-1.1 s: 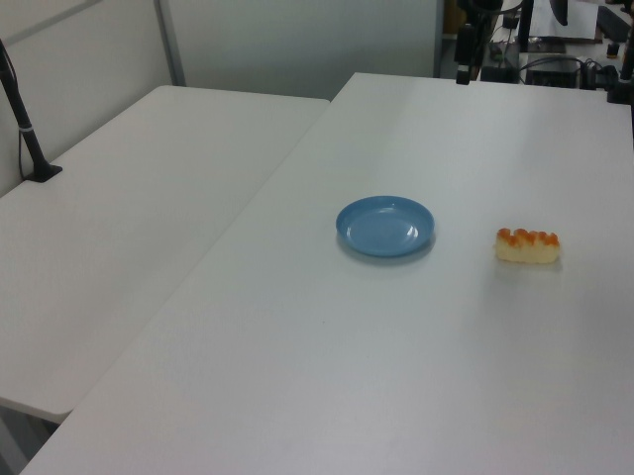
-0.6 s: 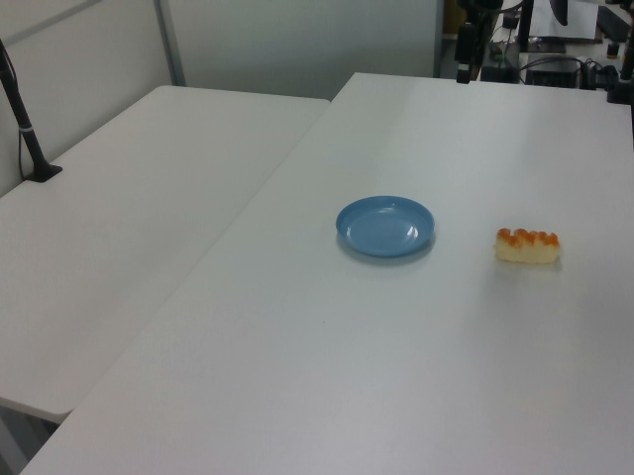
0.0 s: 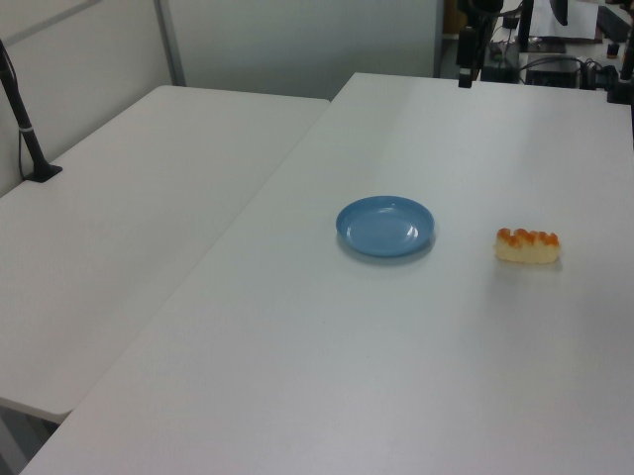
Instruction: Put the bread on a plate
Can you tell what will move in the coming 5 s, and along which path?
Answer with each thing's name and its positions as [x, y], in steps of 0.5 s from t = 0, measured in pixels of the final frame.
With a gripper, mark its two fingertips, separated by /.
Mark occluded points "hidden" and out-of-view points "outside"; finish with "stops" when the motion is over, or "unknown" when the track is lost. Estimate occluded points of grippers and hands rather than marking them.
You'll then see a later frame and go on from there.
bread loaf: [527, 246] [527, 246] [527, 246] [527, 246] [527, 248] [515, 242] [462, 207] [402, 196] [390, 215] [385, 220] [385, 220]
gripper: [478, 70]/[467, 89] [505, 116]/[495, 136] [518, 176]/[513, 201] [521, 215]/[523, 244] [532, 235]/[534, 265] [521, 249]/[522, 264] [458, 206]/[456, 217] [399, 197]/[393, 208] [393, 211]/[383, 226] [398, 181]/[379, 204] [468, 113]/[450, 136]

